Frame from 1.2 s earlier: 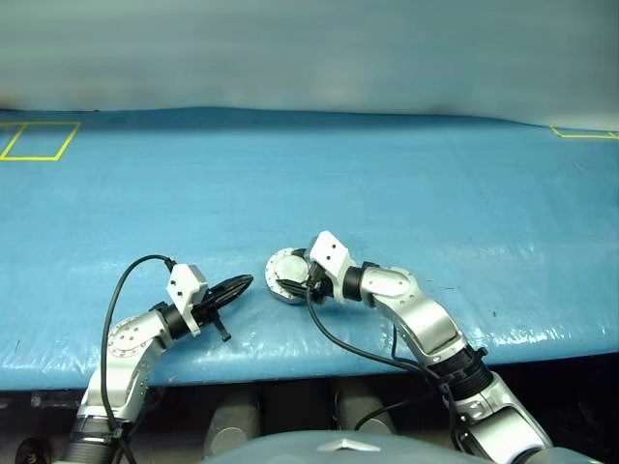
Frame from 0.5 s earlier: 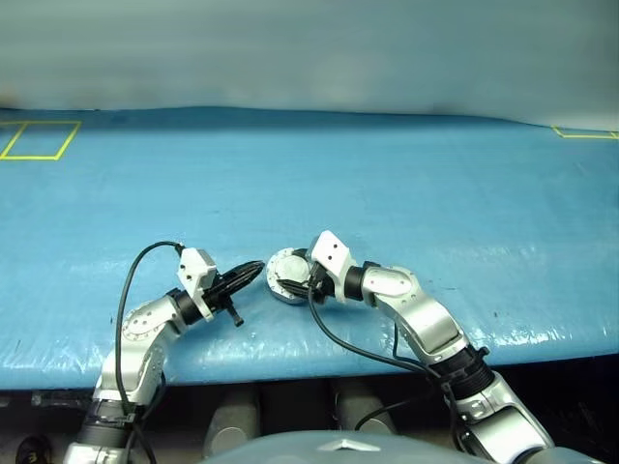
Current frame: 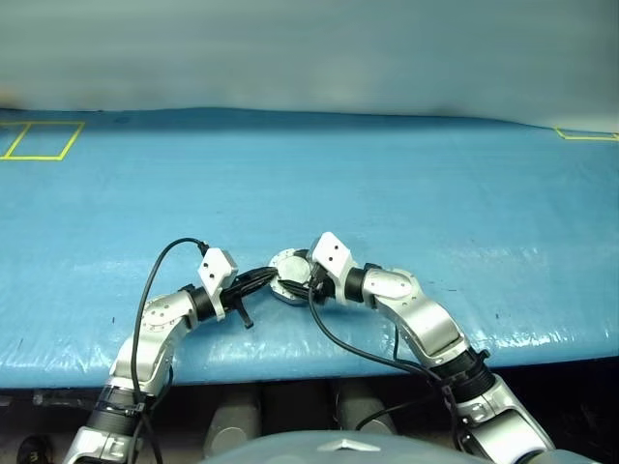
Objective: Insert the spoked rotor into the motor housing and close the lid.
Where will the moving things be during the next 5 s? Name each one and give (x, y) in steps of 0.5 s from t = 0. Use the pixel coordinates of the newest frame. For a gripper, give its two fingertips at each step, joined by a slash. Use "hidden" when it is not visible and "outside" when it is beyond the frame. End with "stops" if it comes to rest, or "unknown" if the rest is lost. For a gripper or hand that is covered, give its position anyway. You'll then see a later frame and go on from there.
round silver motor housing: (295, 276) (295, 276) (296, 276) (292, 272) (291, 272) (289, 272) (284, 255) (278, 238) (271, 228) (266, 232) (247, 231)
left gripper: (278, 270)/(274, 276) (278, 271)/(274, 276) (279, 271)/(275, 276) (280, 283)/(275, 287) (280, 282)/(275, 287) (278, 282)/(273, 287) (273, 261)/(270, 271) (268, 239)/(267, 254) (266, 220)/(265, 242) (271, 221)/(268, 242) (254, 217)/(250, 239)
right gripper: (278, 281)/(293, 253) (280, 281)/(299, 248) (303, 259)/(328, 241) (307, 256)/(332, 245) (301, 258)/(308, 266) (307, 263)/(310, 270) (303, 248)/(307, 257) (300, 233)/(304, 243) (294, 224)/(298, 237) (290, 227)/(294, 238) (293, 219)/(297, 229)

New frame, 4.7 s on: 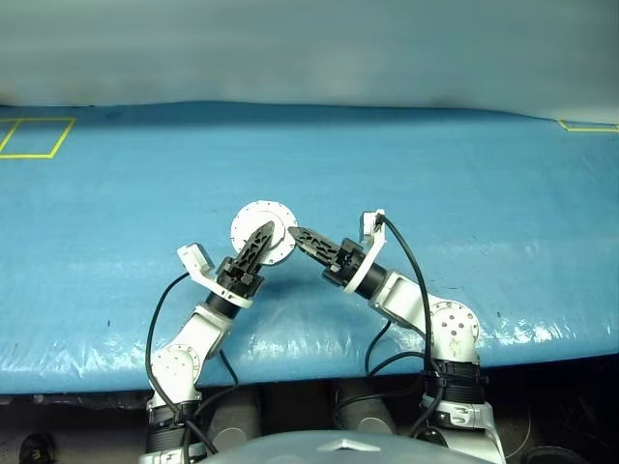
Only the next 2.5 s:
round silver motor housing: (264, 233) (216, 227) (176, 225) (170, 227) stops
left gripper: (273, 221)/(269, 243) (221, 211)/(218, 231) (156, 214)/(168, 234) (174, 226)/(196, 250) (241, 236)/(265, 265) (268, 241)/(292, 271)
right gripper: (288, 228)/(293, 238) (294, 219)/(298, 229) (293, 222)/(298, 234) (306, 232)/(317, 232) (330, 244)/(350, 225) (336, 251)/(359, 224)

